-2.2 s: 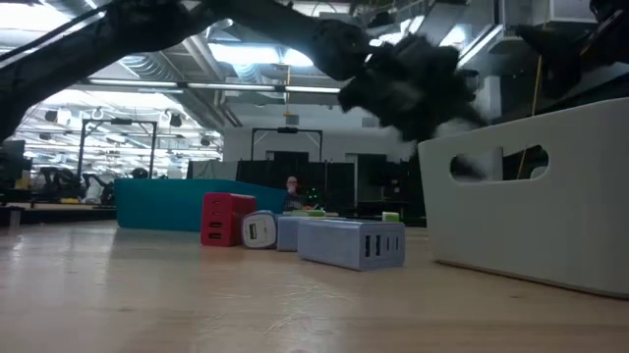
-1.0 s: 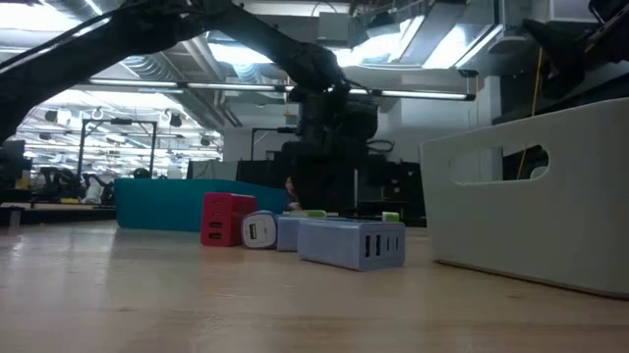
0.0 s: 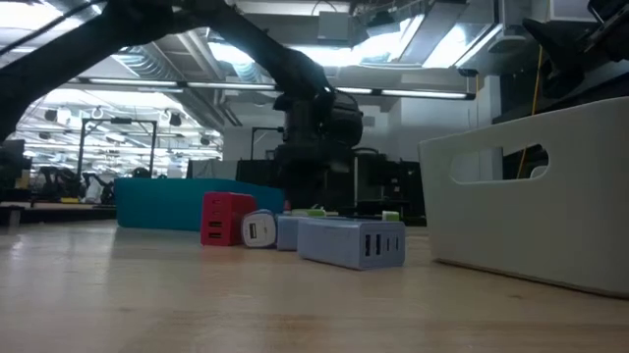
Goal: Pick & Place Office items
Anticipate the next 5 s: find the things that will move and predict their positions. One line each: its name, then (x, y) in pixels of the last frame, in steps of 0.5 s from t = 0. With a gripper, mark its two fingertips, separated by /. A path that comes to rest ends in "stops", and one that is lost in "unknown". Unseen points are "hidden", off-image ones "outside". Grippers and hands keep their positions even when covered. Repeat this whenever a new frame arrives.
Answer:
white charger block: hidden (379, 152) (480, 73) (548, 88) (539, 162) hidden hidden hidden hidden hidden hidden
robot's left gripper: (305, 230)/(303, 227) (394, 154)/(392, 139) (495, 74)/(492, 49) (571, 93)/(572, 60) (590, 159)/(592, 125) (594, 169)/(600, 100) (506, 110)/(513, 66) (329, 225)/(343, 220) (292, 233)/(302, 233) (272, 232)/(280, 234) (364, 95)/(376, 80)
robot's right gripper: outside/(529, 16) outside/(528, 14) outside outside outside outside outside outside outside outside outside

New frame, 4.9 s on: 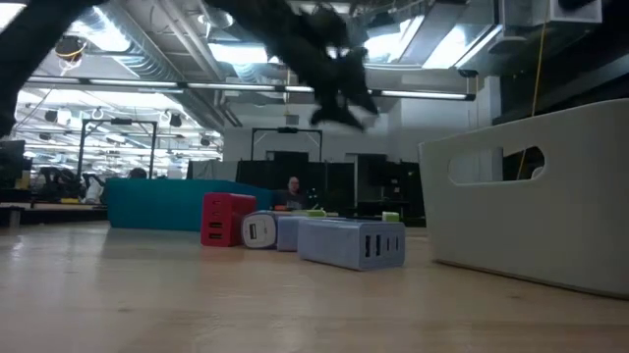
robot's left gripper: (367, 132)/(379, 118) (346, 3)/outside outside outside (269, 7)/outside (249, 96)/(266, 79) (262, 152)/(281, 132) (250, 207)/(275, 192) (249, 209)/(282, 192) (242, 213)/(276, 197) (255, 230)/(290, 211)
robot's right gripper: outside outside outside outside outside outside outside/(429, 1) outside/(422, 20) outside/(420, 21) outside/(419, 24) (407, 1)/(419, 27)

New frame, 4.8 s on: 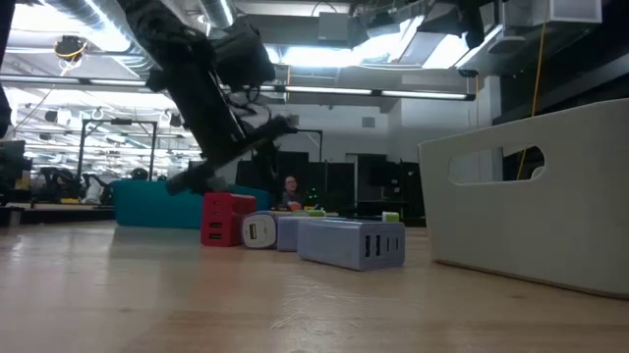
blue office item: hidden hidden hidden (208, 229) (208, 229) (209, 229) (210, 229) (211, 228) (267, 202) (374, 117) (529, 52)
robot's left gripper: (246, 222)/(281, 205) (245, 236)/(282, 218) (226, 243)/(265, 226) (216, 214)/(256, 196) (196, 217)/(225, 206) (198, 225)/(224, 215) (190, 247)/(216, 242) (194, 251)/(210, 249) (246, 218)/(263, 210) (377, 111)/(384, 93) (526, 65)/(525, 34)
robot's right gripper: outside/(419, 25) (407, 4)/(420, 30) (408, 11)/(422, 36) (409, 15)/(423, 40) (409, 15)/(423, 40) (409, 16)/(422, 40) (410, 19)/(423, 43) (409, 17)/(422, 41) (408, 8)/(419, 34) (409, 5)/(420, 30) (412, 16)/(425, 38)

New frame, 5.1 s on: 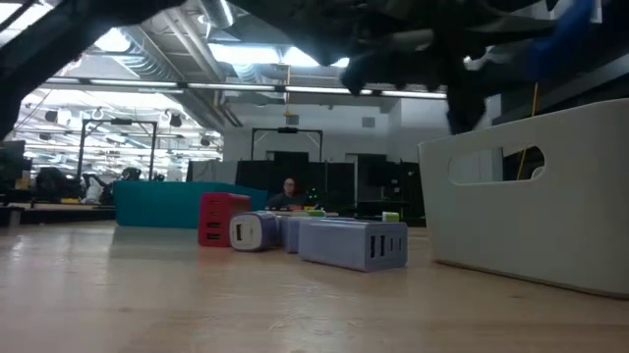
robot's left gripper: (555, 63)/(554, 29) (588, 124)/(581, 66) (553, 109)/(549, 46) (409, 6)/outside outside outside (235, 40)/(246, 33) (239, 69)/(251, 61) stops
robot's right gripper: (413, 17)/(425, 39) (413, 22)/(426, 44) (417, 10)/(431, 32) (418, 23)/(431, 38) (401, 129)/(410, 135) (388, 150)/(393, 147) (389, 173)/(395, 174) (394, 190)/(400, 192) (388, 200)/(395, 202) (394, 194)/(403, 197) (387, 184)/(398, 192)

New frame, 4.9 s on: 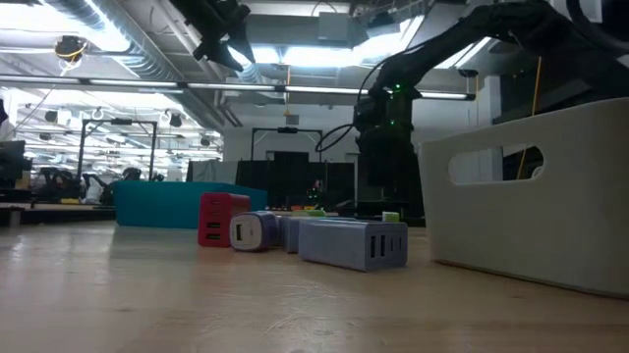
white plastic bin: (531, 199) (531, 199) (531, 199) (530, 200) (528, 199) (524, 195) (518, 191) stops
robot's left gripper: (243, 70)/(255, 62) (246, 69)/(257, 60) (246, 69)/(257, 60) (246, 69)/(257, 60) (246, 69)/(257, 60) (246, 69)/(257, 60) (251, 68)/(260, 58) (278, 126)/(286, 114) (324, 133)/(339, 120) (315, 164)/(341, 157) (310, 178)/(339, 173)
robot's right gripper: (390, 183)/(400, 191) (377, 182)/(389, 187) (383, 183)/(384, 183) (390, 198)/(391, 198) (388, 216)/(388, 216) (356, 172)/(356, 172) (358, 115)/(363, 119) (367, 98)/(376, 105) (401, 34)/(412, 41) (434, 37)/(442, 50) (432, 17)/(438, 30)

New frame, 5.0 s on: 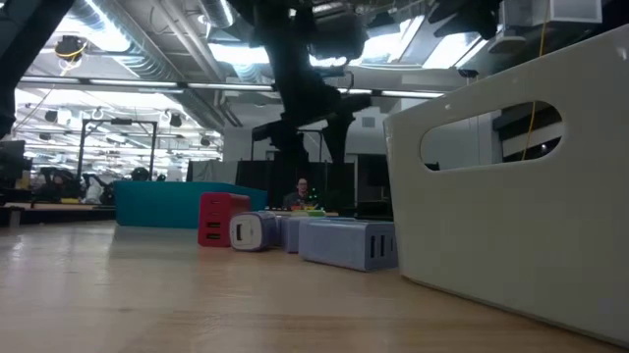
green and white eraser: (309, 216) (309, 216) (309, 216) (333, 180) (323, 91) (222, 123) hidden hidden hidden hidden hidden
robot's left gripper: (310, 178)/(339, 173) (302, 219)/(333, 216) (294, 237)/(326, 235) (310, 233)/(328, 230) (341, 101)/(353, 92) (224, 137)/(235, 130) (182, 188)/(202, 176) (235, 127)/(252, 102) (231, 125)/(261, 111) (209, 165)/(261, 157) (195, 187)/(251, 183)
robot's right gripper: (432, 17)/(438, 30) (432, 14)/(437, 29) (431, 12)/(435, 27) (431, 12)/(435, 27) (429, 10)/(434, 25) (424, 12)/(430, 26) (404, 22)/(411, 36) (402, 20)/(408, 35) (401, 18)/(407, 33) (401, 4)/(402, 21) (401, 4)/(402, 21)

